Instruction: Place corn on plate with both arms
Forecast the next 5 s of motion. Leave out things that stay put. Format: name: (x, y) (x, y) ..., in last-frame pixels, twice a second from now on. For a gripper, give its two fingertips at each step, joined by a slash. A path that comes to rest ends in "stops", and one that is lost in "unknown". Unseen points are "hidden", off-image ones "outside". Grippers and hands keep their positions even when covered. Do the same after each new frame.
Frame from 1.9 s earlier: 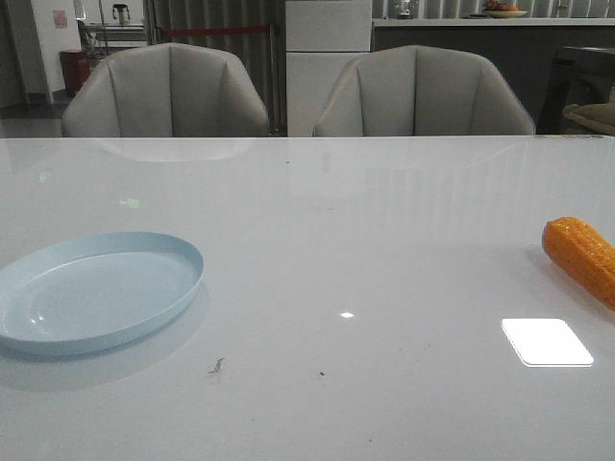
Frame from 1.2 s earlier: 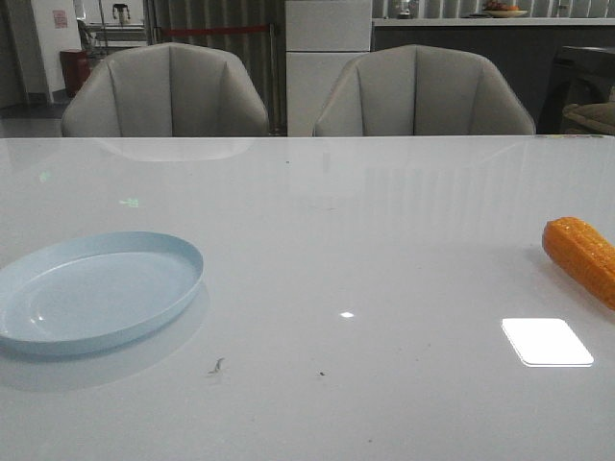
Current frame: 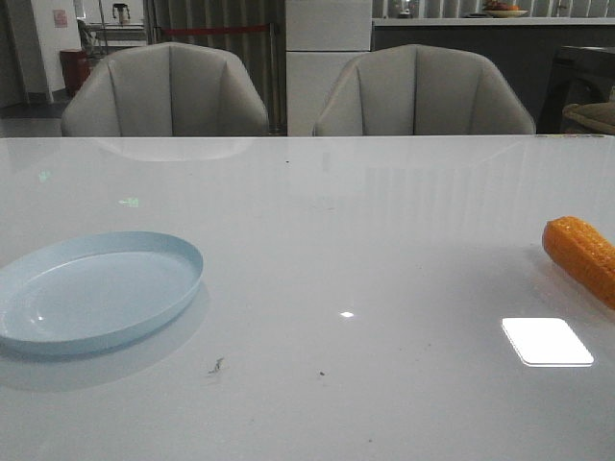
light blue plate: (93, 292) (93, 292) (93, 292) (93, 292) (93, 292) (93, 292) (93, 292) (98, 280) (171, 188) (296, 214) (290, 283)
robot's left gripper: outside outside outside outside outside outside/(39, 283) outside/(31, 299) (3, 294)/(17, 292) (96, 181)/(107, 179) (209, 205)/(219, 203) (206, 273)/(222, 271)

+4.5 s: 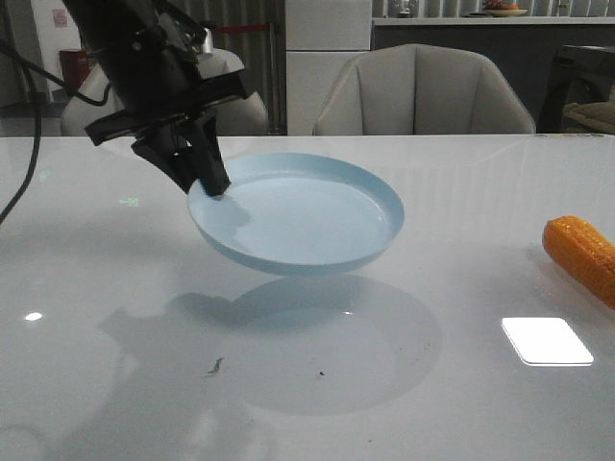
light blue plate: (296, 213) (290, 283) (290, 288) stops
orange corn cob: (595, 264) (595, 264) (595, 264) (595, 264) (595, 264) (595, 264) (595, 264) (595, 264) (596, 264) (602, 263) (611, 265)
robot's left gripper: (208, 203)/(219, 201) (206, 273)/(222, 271) (215, 209)/(245, 203) outside outside outside outside outside stops
robot's right gripper: outside outside outside outside outside outside outside (588, 159)/outside (581, 245)/outside (574, 264)/outside (580, 290)/outside

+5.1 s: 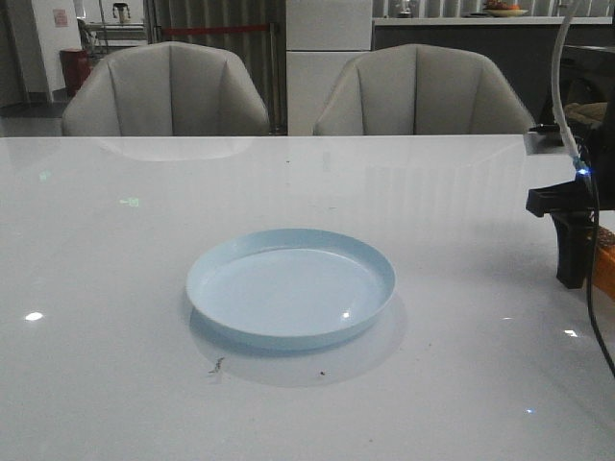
orange corn cob: (613, 265) (591, 200) (440, 191) (341, 217) (320, 271) (312, 275) stops
robot's right gripper: (581, 291)/outside (537, 207)/(585, 209) (365, 160)/(407, 162) (275, 246)/(319, 241) (271, 282)/(320, 273) (258, 262)/(317, 256) (314, 8)/(378, 20) outside outside outside outside

